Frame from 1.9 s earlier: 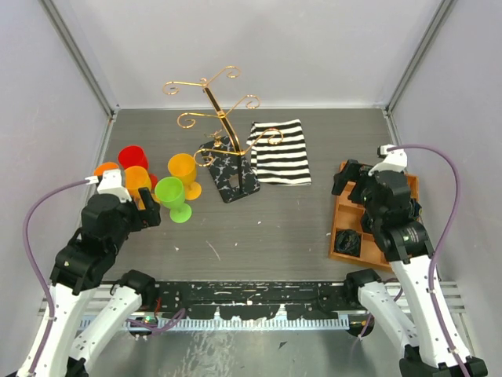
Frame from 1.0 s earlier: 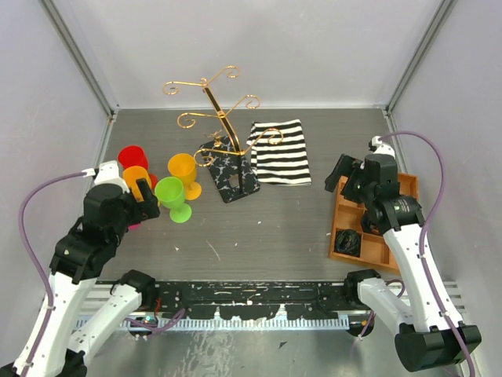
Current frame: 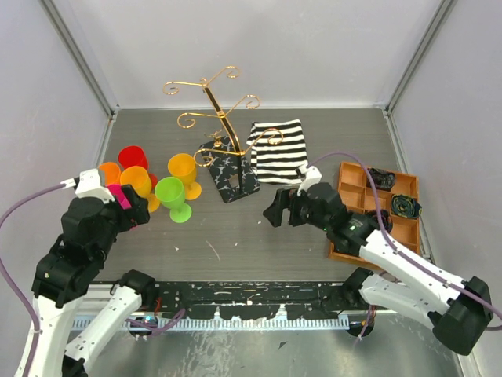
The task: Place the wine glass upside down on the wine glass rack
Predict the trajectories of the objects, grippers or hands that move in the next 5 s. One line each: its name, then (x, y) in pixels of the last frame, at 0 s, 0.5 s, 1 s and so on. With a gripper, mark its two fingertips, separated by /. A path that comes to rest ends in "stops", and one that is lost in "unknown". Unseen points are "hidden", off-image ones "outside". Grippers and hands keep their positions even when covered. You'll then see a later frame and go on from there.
green plastic wine glass: (173, 197) (173, 197) (173, 197) (173, 197) (173, 197) (173, 197) (173, 197) (173, 196) (172, 193) (176, 196) (183, 215)
robot's right gripper: (266, 212)/(289, 207) (232, 233)/(253, 223) (200, 237)/(217, 221) (183, 230)/(198, 211) (174, 228)/(187, 208) (172, 216)/(185, 198) (167, 210)/(180, 195) (169, 210)/(179, 198) (170, 204)/(175, 199) (172, 204)/(175, 202) (186, 224)/(187, 221)

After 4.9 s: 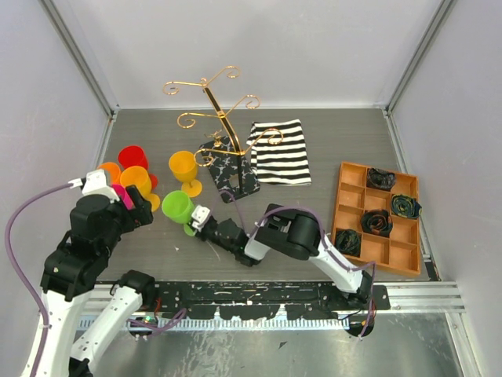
green plastic wine glass: (181, 210) (199, 243) (212, 243) (238, 230) (265, 218) (290, 206) (289, 200) (283, 201) (281, 204) (278, 207) (266, 209)
robot's left gripper: (118, 210)/(148, 202) (109, 215)/(138, 207) (124, 218)/(151, 211) (157, 215)/(179, 210) (187, 214)/(202, 209) (235, 223)/(251, 223) (250, 217)/(261, 217) (257, 215)/(262, 215) (261, 212)/(261, 212) (253, 209)/(253, 209) (232, 203)/(232, 203)
robot's right gripper: (184, 220)/(185, 217) (203, 247)/(205, 243) (218, 257)/(220, 253) (243, 246)/(245, 243) (263, 226)/(266, 223) (270, 214)/(274, 212) (266, 205)/(269, 203) (260, 205)/(264, 203) (258, 205)/(262, 203) (255, 208)/(261, 203) (251, 218)/(267, 206)

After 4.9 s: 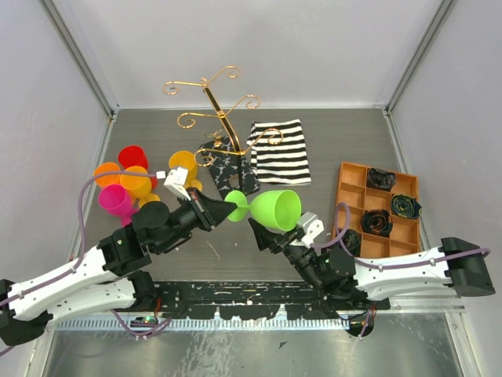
green plastic wine glass: (268, 209) (246, 207) (235, 211) (239, 223) (245, 234) (251, 240) (252, 242) (251, 242) (251, 242) (253, 242) (259, 242)
robot's left gripper: (235, 204)/(235, 204) (208, 196)/(208, 196) (197, 193)/(197, 193) (206, 196)/(206, 196) (221, 202)/(221, 202) (226, 206)/(226, 206) (227, 208)/(227, 208) (227, 208)/(227, 208) (227, 208)/(227, 208) (227, 208)/(227, 208) (220, 201)/(227, 211)
robot's right gripper: (250, 217)/(266, 205) (257, 235)/(275, 222) (271, 246)/(295, 233) (283, 237)/(307, 223) (249, 240)/(272, 218) (235, 222)/(250, 206) (230, 224)/(239, 215) (230, 224)/(236, 218) (228, 225)/(233, 220) (229, 221)/(232, 219) (237, 220)/(240, 218)

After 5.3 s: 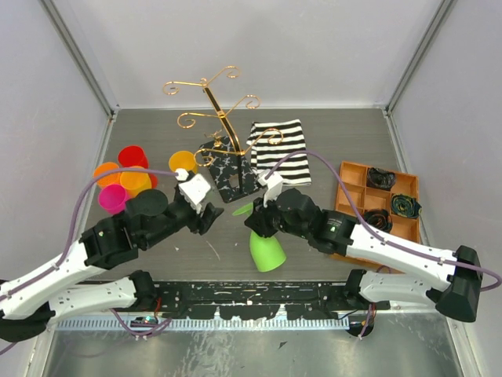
green plastic wine glass: (263, 243) (275, 241) (280, 239) (280, 237) (281, 238) (282, 239) (282, 239) (282, 239) (286, 231) (291, 222) (283, 208)
gold wine glass rack with marble base: (224, 141) (224, 141) (224, 141) (224, 141) (224, 141) (225, 141) (226, 141) (228, 141) (231, 142) (234, 143) (235, 144)
robot's left gripper: (210, 193)/(224, 208) (199, 163)/(220, 176) (196, 132)/(217, 139) (211, 123)/(235, 126) (213, 122)/(237, 121) (218, 127)/(236, 126) (224, 129)/(234, 128) (225, 128)/(235, 129) (229, 129)/(237, 130) (229, 131)/(237, 132) (221, 129)/(240, 132)
robot's right gripper: (246, 221)/(249, 219) (261, 220)/(264, 218) (270, 213)/(273, 211) (271, 214)/(274, 213) (273, 215)/(276, 214) (273, 216)/(276, 215) (274, 217)/(277, 216) (275, 216)/(278, 215) (280, 212)/(283, 211) (289, 204)/(292, 202) (270, 195)/(273, 193)

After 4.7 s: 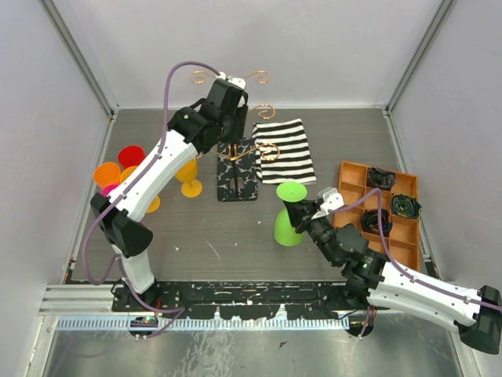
green plastic wine glass: (289, 218) (280, 204) (270, 190) (263, 181) (262, 178) (262, 175) (261, 173) (265, 171) (271, 170) (273, 171) (268, 174)
robot's left gripper: (226, 132)/(239, 135) (220, 129)/(239, 132) (216, 129)/(234, 130) (218, 128)/(236, 129) (221, 129)/(236, 130) (223, 130)/(237, 131) (224, 132)/(238, 133) (226, 133)/(239, 135) stops
robot's right gripper: (284, 199)/(287, 197) (265, 191)/(268, 189) (257, 178)/(260, 176) (259, 167)/(261, 164) (259, 166)/(261, 164) (256, 163)/(259, 160) (255, 159)/(257, 157) (262, 152)/(264, 150) (268, 150)/(271, 149) (272, 158)/(275, 156) (262, 161)/(264, 159)

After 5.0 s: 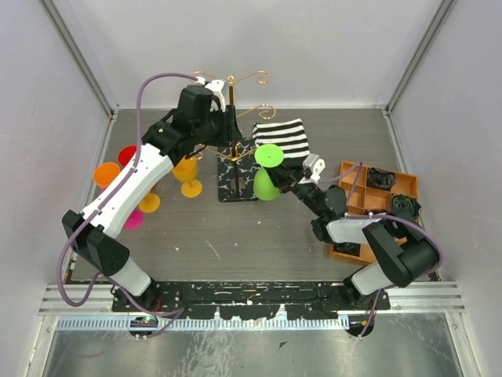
robot's left gripper: (228, 135)/(240, 136) (227, 135)/(240, 136) (226, 135)/(241, 136) (223, 134)/(242, 136) (208, 121)/(231, 124) (147, 136)/(177, 137) (131, 191)/(160, 187) (133, 206)/(162, 201) (128, 210)/(158, 206) stops
robot's right gripper: (262, 161)/(264, 159) (261, 160)/(265, 155) (264, 163)/(274, 154) (274, 171)/(288, 160) (284, 183)/(300, 173) (281, 201)/(301, 194) (276, 218)/(297, 216) (274, 233)/(294, 230) (234, 248)/(256, 236) (189, 230)/(210, 215) (183, 212)/(202, 198)

